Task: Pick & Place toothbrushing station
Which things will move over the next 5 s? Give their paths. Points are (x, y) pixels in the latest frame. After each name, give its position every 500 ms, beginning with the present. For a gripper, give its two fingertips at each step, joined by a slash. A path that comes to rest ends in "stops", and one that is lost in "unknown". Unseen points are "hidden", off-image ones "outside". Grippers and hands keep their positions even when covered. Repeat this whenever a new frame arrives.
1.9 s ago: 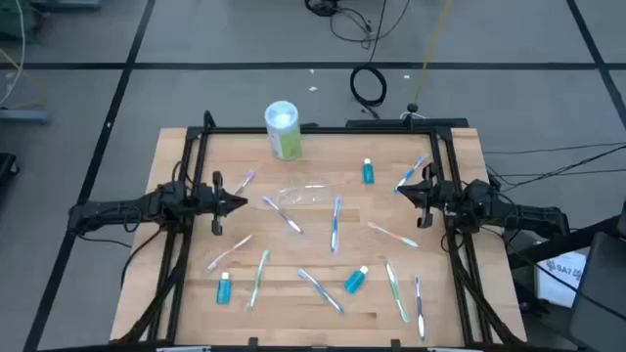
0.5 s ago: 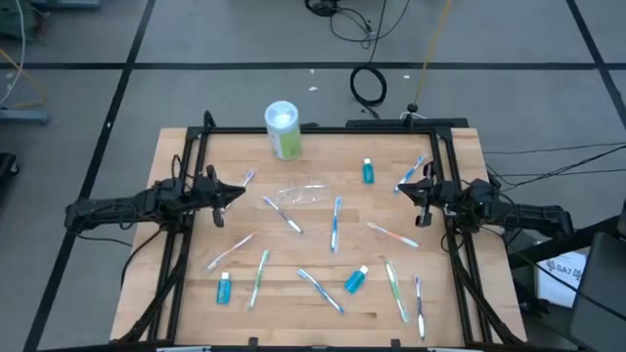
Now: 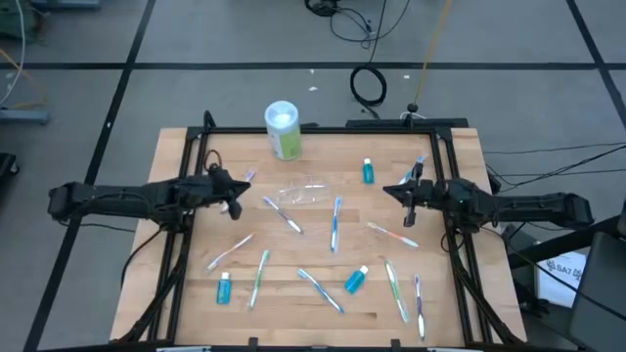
purple and white toothbrush: (238, 192) (238, 192) (238, 192) (238, 192) (238, 192) (238, 192) (238, 192) (240, 190) (254, 179) (267, 172) (277, 175)
robot's left gripper: (251, 184)/(251, 186) (258, 187)/(259, 189) (262, 185)/(263, 187) (254, 172)/(255, 173) (236, 172)/(242, 177) (242, 174)/(249, 178) (240, 181)/(246, 184) (244, 179)/(245, 179) (263, 163)/(264, 163) (279, 160)/(279, 161) (294, 167)/(294, 167)
robot's right gripper: (383, 188)/(383, 188) (368, 190)/(368, 189) (361, 197)/(361, 197) (361, 191)/(361, 191) stops

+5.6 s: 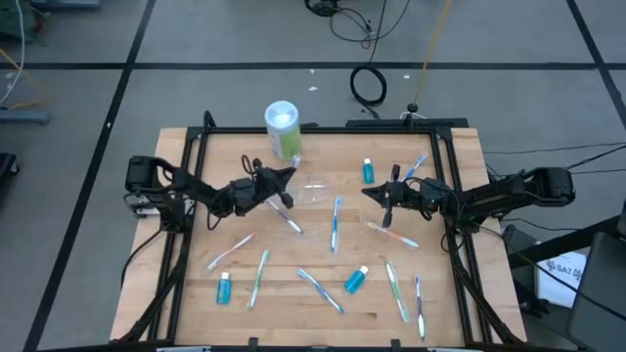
robot's left gripper: (295, 169)/(295, 169) (289, 167)/(291, 168) (284, 164)/(289, 169) (273, 166)/(278, 171) (271, 168)/(277, 174) (271, 167)/(277, 173) (274, 167)/(279, 173) stops
robot's right gripper: (361, 190)/(361, 190) (361, 190)/(361, 190) (361, 190)/(361, 190) (361, 190)/(361, 189) (361, 189)/(361, 189) (370, 162)/(370, 162) (360, 150)/(364, 145) (364, 149)/(373, 143) (360, 152)/(369, 147) (364, 156)/(373, 152) (368, 158)/(377, 155)

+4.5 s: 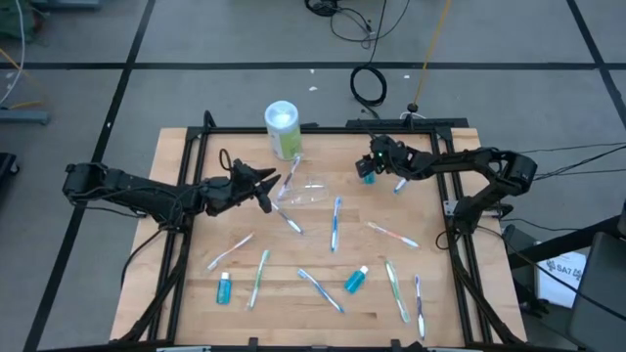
small blue mouthwash bottle: (368, 171) (368, 171) (369, 172) (370, 172) (374, 173) (375, 173) (371, 170) (341, 168) (337, 172) stops
robot's left gripper: (276, 170)/(281, 175) (276, 170)/(281, 175) (276, 170)/(281, 175) (276, 170)/(281, 175) (276, 170)/(281, 175) (276, 170)/(281, 175) (276, 170)/(281, 175) (283, 178)/(286, 185) (296, 188)/(297, 196) (326, 182)/(331, 196) (336, 178)/(341, 191)
robot's right gripper: (364, 156)/(373, 152) (368, 158)/(377, 155) (364, 159)/(373, 156) (360, 162)/(368, 160) (362, 164)/(367, 161) (362, 164)/(366, 161) (359, 158)/(363, 156) (331, 164)/(333, 160) (327, 171)/(327, 166) stops

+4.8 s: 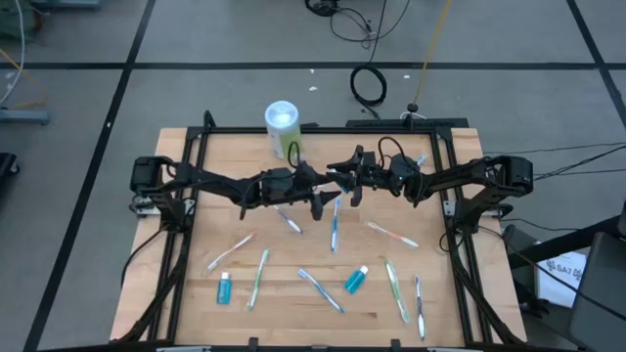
small blue mouthwash bottle: (336, 175) (336, 178) (336, 181) (336, 183) (336, 183) (337, 183) (338, 183) (338, 183) (338, 183) (335, 182) (321, 183)
robot's left gripper: (335, 180)/(340, 193) (336, 178)/(341, 190) (339, 182)/(342, 195) (340, 184)/(342, 195) (340, 185)/(342, 194) (340, 184)/(341, 193) (339, 183)/(340, 189) (339, 183)/(340, 189) (339, 182)/(340, 188) (333, 182)/(335, 188) (300, 175)/(304, 180)
robot's right gripper: (326, 173)/(327, 167) (326, 177)/(326, 171) (326, 179)/(326, 173) (326, 179)/(326, 174) (326, 179)/(326, 173) (326, 179)/(326, 171) (326, 180)/(326, 169) (326, 180)/(326, 169) (336, 180)/(337, 170) (346, 184)/(347, 173) (345, 184)/(346, 173)

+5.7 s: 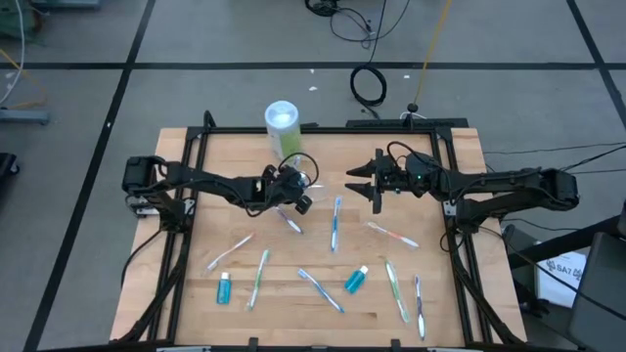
robot's left gripper: (298, 180)/(303, 184) (301, 182)/(306, 186) (296, 182)/(301, 186) (290, 181)/(295, 185) (288, 179)/(296, 185) (288, 177)/(296, 184) (287, 168)/(295, 176) stops
robot's right gripper: (345, 184)/(346, 173) (345, 184)/(346, 173) (345, 184)/(346, 173) (345, 184)/(346, 174) (345, 184)/(346, 174) (345, 184)/(346, 174) (348, 184)/(351, 174) (390, 162)/(400, 159) (408, 168)/(418, 169) (411, 170)/(420, 171) (412, 169)/(414, 169)

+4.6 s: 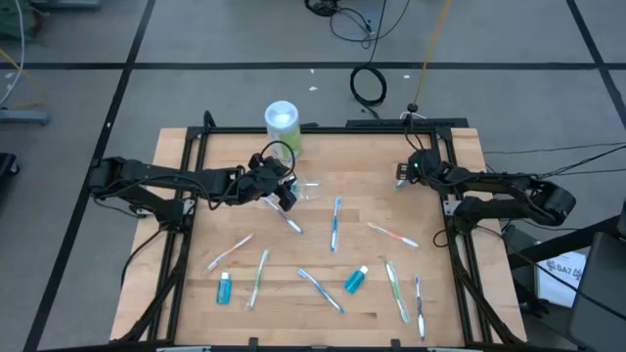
blue and white toothbrush: (412, 172) (408, 168) (381, 159) (368, 168) (346, 180) (315, 167) (304, 168) (305, 167) (306, 168) (306, 170) (306, 173)
robot's left gripper: (289, 169)/(296, 178) (291, 169)/(298, 178) (281, 173)/(287, 183) (272, 171)/(279, 182) (275, 174)/(282, 185) (276, 172)/(283, 184) (277, 172)/(283, 184) (277, 171)/(283, 183) (276, 172)/(282, 184) (276, 172)/(282, 184) (268, 196)/(273, 207)
robot's right gripper: (410, 170)/(419, 171) (408, 168)/(409, 168) (374, 151)/(374, 150) (366, 167)/(366, 166) (334, 180)/(334, 179) (308, 164)/(309, 163) (303, 161)/(303, 161) (304, 165)/(304, 164) (305, 166)/(307, 164) (302, 169)/(308, 162) (319, 172)/(326, 162)

